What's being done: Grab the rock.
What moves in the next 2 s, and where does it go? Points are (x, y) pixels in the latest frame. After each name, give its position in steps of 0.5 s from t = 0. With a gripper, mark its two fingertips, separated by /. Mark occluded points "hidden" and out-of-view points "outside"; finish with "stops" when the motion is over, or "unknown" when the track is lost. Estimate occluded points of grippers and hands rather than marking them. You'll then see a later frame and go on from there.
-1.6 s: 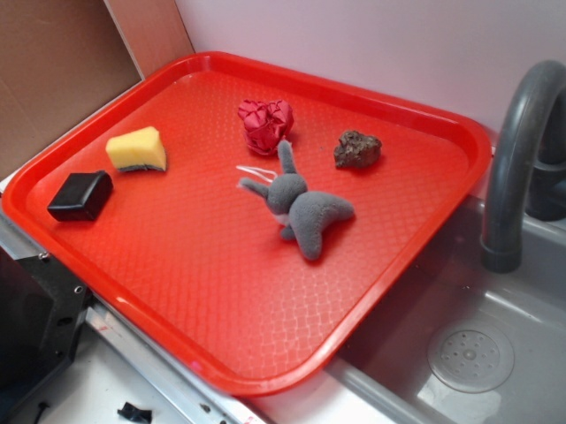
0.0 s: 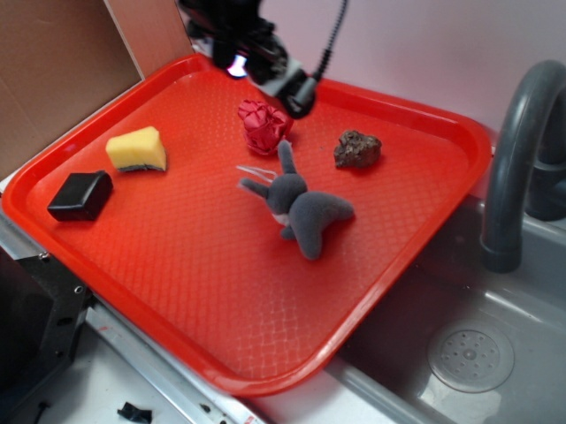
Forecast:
brown rock: (357, 149) (357, 150) (346, 146) (321, 133) (305, 125)
robot's right gripper: (253, 70)/(301, 97) (318, 105)/(362, 136) (355, 142)/(392, 176) (355, 146)/(384, 171) (261, 79)/(301, 95)

